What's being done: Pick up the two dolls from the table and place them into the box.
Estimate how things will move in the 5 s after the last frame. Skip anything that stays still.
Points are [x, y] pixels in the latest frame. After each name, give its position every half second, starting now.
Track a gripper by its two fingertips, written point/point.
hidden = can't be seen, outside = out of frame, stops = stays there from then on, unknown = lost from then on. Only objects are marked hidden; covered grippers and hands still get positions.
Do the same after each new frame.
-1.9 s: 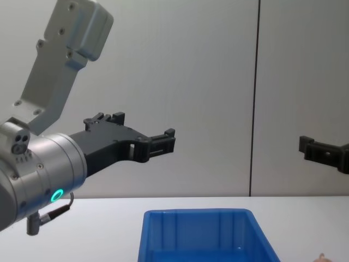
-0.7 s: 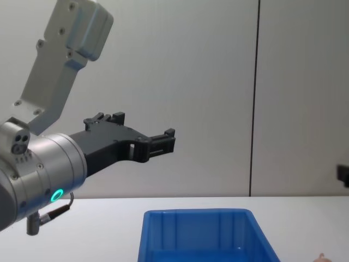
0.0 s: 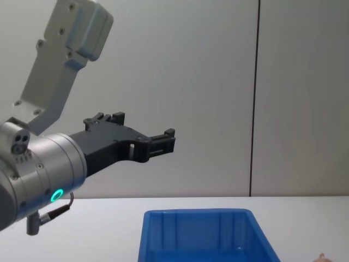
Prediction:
brown toy lion: hidden hidden hidden hidden [336, 183] [296, 155] [234, 187] [193, 252] [183, 258] stops
right gripper: outside outside outside outside outside [293, 173]/[307, 163] [236, 181]/[251, 169] [200, 209]/[223, 188] [206, 210]/[239, 181] [249, 198]/[284, 176] [298, 236]/[330, 216]

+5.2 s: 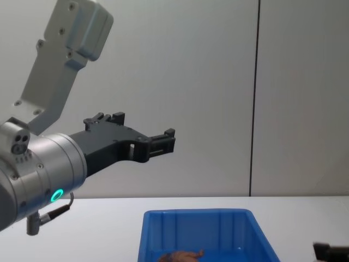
pink toy pig: [322, 259] [322, 259] [322, 259] [318, 257] [308, 237] [294, 193] [245, 193] hidden hidden hidden hidden
left gripper: [120, 117]/[171, 134] [120, 117]/[171, 134] [120, 117]/[171, 134] [120, 117]/[171, 134] [120, 117]/[171, 134] [120, 117]/[171, 134] [120, 117]/[171, 134] [120, 117]/[171, 134] [120, 117]/[171, 134] [120, 117]/[171, 134] [101, 121]/[152, 140]
right gripper: [318, 251]/[348, 232] outside outside outside outside [300, 207]/[316, 198] [253, 190]/[269, 178] [221, 197]/[246, 179] [240, 194]/[272, 173] [287, 178]/[321, 162] [308, 172]/[342, 158]

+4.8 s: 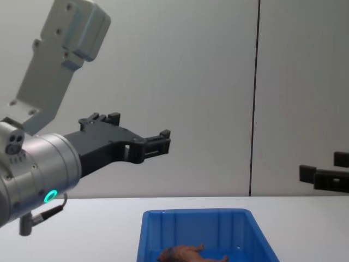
blue rounded toy: hidden hidden hidden hidden hidden hidden hidden [98, 260] [113, 228] [155, 188] hidden
left gripper: [116, 117]/[166, 135] [78, 128]/[130, 147] [51, 164]/[104, 183] [60, 196]/[111, 211] [69, 228]/[119, 240] [77, 257]/[126, 261] [85, 261]/[119, 261] [92, 261]/[114, 261] [106, 228]/[128, 237] [147, 185]/[172, 199] [163, 159]/[200, 181]
right gripper: [304, 173]/[338, 159] [315, 170]/[348, 156] [318, 169]/[348, 156] stops

